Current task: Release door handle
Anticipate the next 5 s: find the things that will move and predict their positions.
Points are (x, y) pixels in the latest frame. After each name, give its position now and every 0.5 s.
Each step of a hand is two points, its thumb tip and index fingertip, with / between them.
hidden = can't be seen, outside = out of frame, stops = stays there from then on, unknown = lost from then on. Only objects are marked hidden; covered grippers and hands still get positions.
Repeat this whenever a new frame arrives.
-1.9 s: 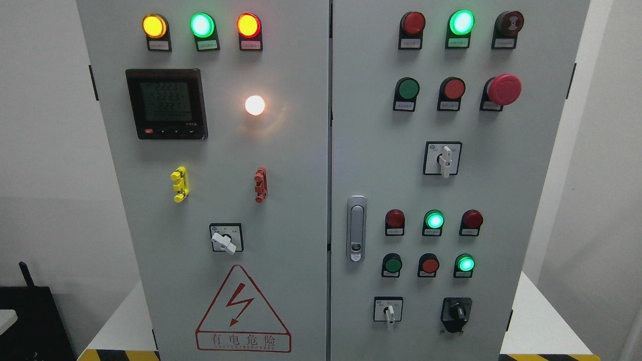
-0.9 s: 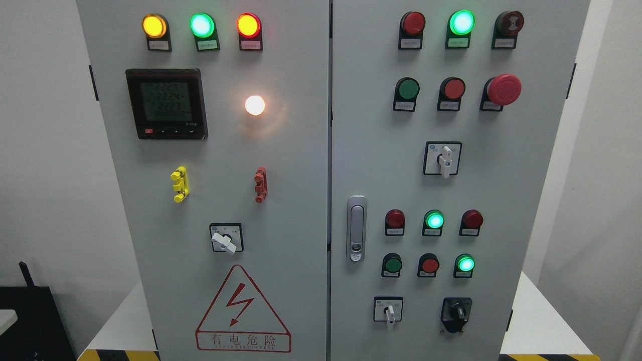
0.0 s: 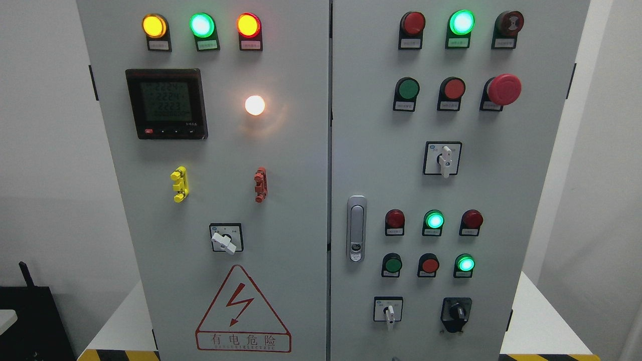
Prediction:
right robot hand: outside (361, 360)/(386, 337) (357, 360)/(385, 312) (350, 348)/(378, 296) (344, 335)/(370, 279) (340, 323)/(365, 268) (338, 316)/(361, 262) (336, 313)/(358, 259) (334, 311)/(356, 257) stops

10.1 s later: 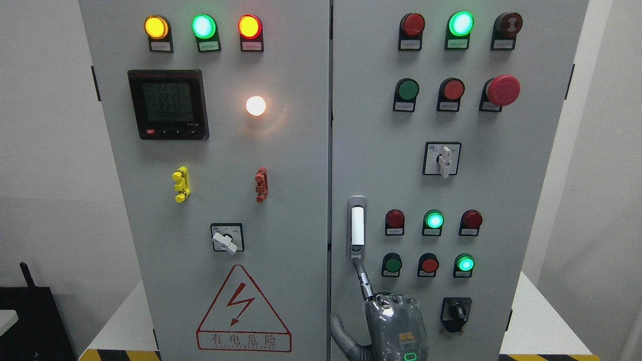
right robot hand: (334, 316)/(355, 259) (335, 315)/(355, 258) (335, 312)/(355, 257) (335, 310)/(355, 256) (336, 311)/(357, 256) (336, 323)/(358, 268) (338, 338)/(357, 291) (345, 345)/(361, 313) (357, 342)/(372, 335) (365, 337)/(384, 352) (365, 326)/(392, 350)

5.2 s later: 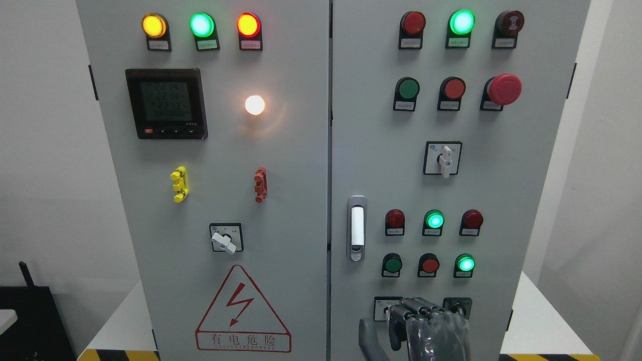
right robot hand: (365, 321)/(395, 347) (345, 312)/(382, 334) (345, 306)/(382, 328) (350, 300)/(386, 325) (347, 298)/(383, 323) (345, 292)/(381, 317) (343, 285)/(380, 310) (345, 275)/(381, 302) (345, 267)/(379, 292) (346, 261)/(380, 286) (347, 255)/(380, 280)

